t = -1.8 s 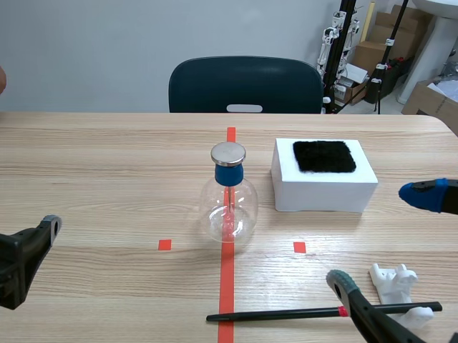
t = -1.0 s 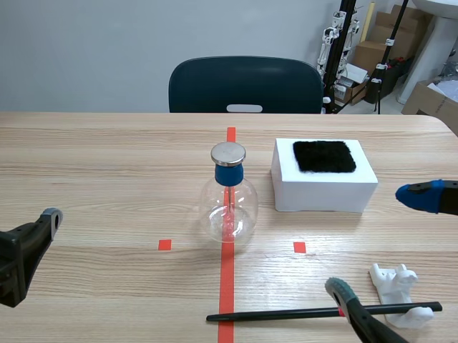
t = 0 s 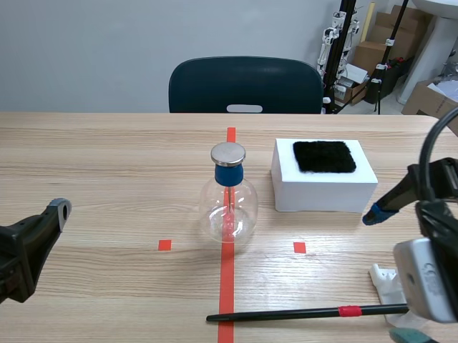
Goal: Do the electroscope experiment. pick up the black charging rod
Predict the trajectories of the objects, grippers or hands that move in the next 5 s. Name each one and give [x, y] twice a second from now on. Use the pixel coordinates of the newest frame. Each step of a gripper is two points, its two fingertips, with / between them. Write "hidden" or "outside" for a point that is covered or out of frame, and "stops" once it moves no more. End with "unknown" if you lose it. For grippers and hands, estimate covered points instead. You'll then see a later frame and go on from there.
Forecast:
robot's left gripper: outside/[67, 208] [32, 178]/[99, 197] [75, 184]/[131, 212] [43, 205]/[93, 251] [8, 230]/[47, 270] [29, 250]/[59, 302] [32, 248]/[64, 296] [42, 256]/[67, 312] [45, 256]/[71, 313] [47, 257]/[73, 314] [45, 254]/[72, 310]
robot's right gripper: [391, 332]/[366, 229] [376, 337]/[342, 245] outside/[350, 264] outside/[337, 278] outside/[331, 272] outside/[331, 275] outside/[334, 275] outside/[337, 276] outside/[337, 280] [348, 324]/[341, 295] [345, 314]/[343, 305]

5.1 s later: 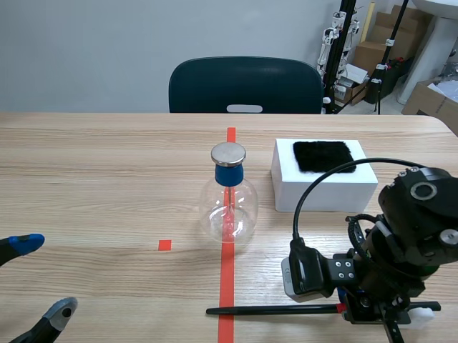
black charging rod with red band: [323, 309] [325, 306] [337, 278] [343, 236] [334, 210] [350, 190] [364, 191] [368, 194] [371, 192] [374, 190] [376, 190]
robot's right gripper: [345, 314]/[343, 306] [344, 314]/[342, 305] [360, 281]/[357, 272] [362, 209]/[364, 199] [354, 192]/[359, 181] [387, 162]/[396, 152] [401, 199]/[410, 189] [407, 192]/[416, 182] stops

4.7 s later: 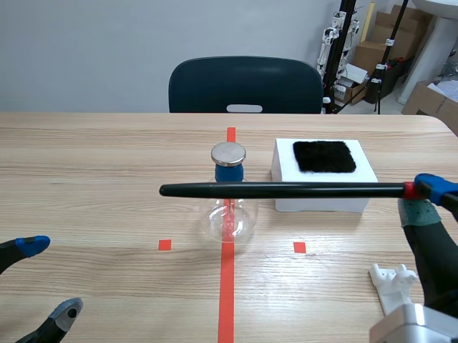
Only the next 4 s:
black charging rod with red band: [374, 190] [378, 189] [381, 189] [389, 187] [390, 187] stops
robot's right gripper: [409, 192]/[419, 181] [409, 192]/[419, 181] [409, 192]/[419, 181] [421, 191]/[431, 181] [421, 191]/[431, 181] [424, 191]/[435, 180] stops

